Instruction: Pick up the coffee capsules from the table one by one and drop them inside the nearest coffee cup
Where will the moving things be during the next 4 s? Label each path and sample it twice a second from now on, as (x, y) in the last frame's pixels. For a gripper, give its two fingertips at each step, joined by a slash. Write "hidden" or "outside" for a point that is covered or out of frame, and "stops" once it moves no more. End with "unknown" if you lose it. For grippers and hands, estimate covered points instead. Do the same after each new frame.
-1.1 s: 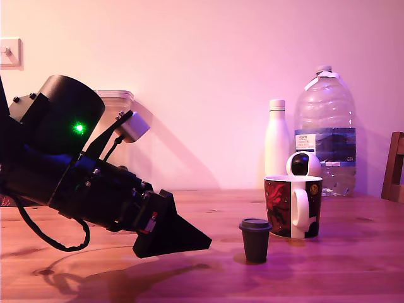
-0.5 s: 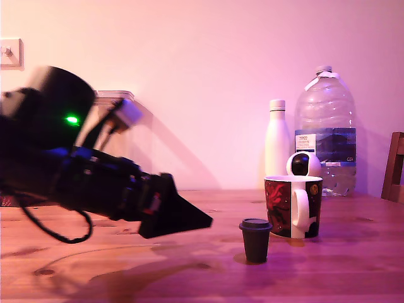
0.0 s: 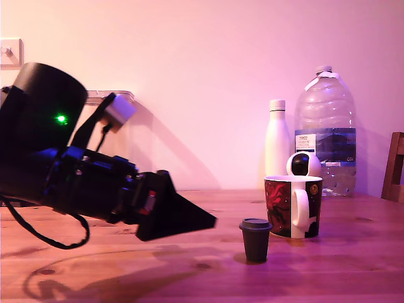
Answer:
gripper: (199, 218)/(218, 223) (206, 227)/(225, 233) (206, 233)/(227, 240) (230, 233)/(254, 241) (242, 244)/(268, 253) (259, 248)/(288, 256) (262, 250)/(284, 256) (267, 251)/(278, 255) (260, 242)/(271, 244)

